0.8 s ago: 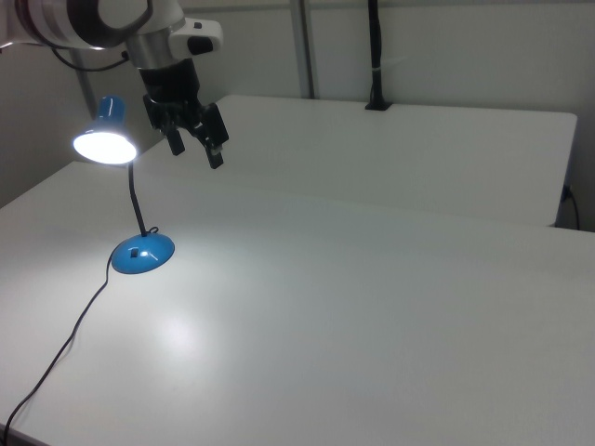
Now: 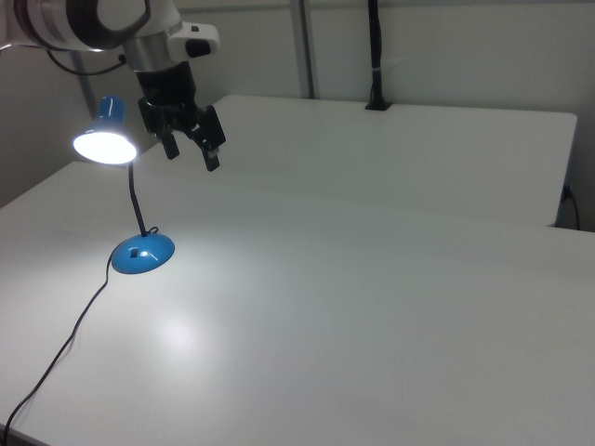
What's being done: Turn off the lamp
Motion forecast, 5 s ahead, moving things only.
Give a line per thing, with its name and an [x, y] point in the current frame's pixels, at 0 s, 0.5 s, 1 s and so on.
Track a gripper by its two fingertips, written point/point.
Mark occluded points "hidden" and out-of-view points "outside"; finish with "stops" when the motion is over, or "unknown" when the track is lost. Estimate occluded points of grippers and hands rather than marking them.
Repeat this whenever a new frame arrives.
gripper: [213, 168]/[177, 158] [199, 183]/[150, 182] [159, 211]/[127, 215] [131, 245]/[130, 245] [129, 260]/[129, 260] [129, 256]/[128, 256] [133, 256]/[133, 256] stops

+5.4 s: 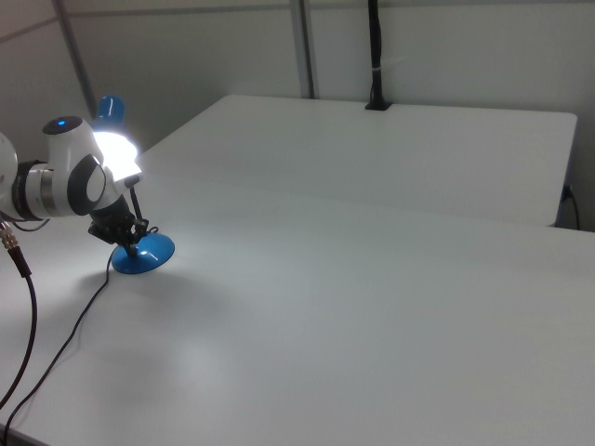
gripper: [134, 253]/[133, 253] [134, 253]/[133, 253] [134, 253]/[133, 253] [134, 253]/[133, 253] [134, 253]/[133, 254] [134, 254]/[133, 254] [134, 255]/[133, 255] [134, 255]/[133, 255] [132, 268]/[132, 268] [129, 276]/[128, 276] [116, 267]/[93, 269]

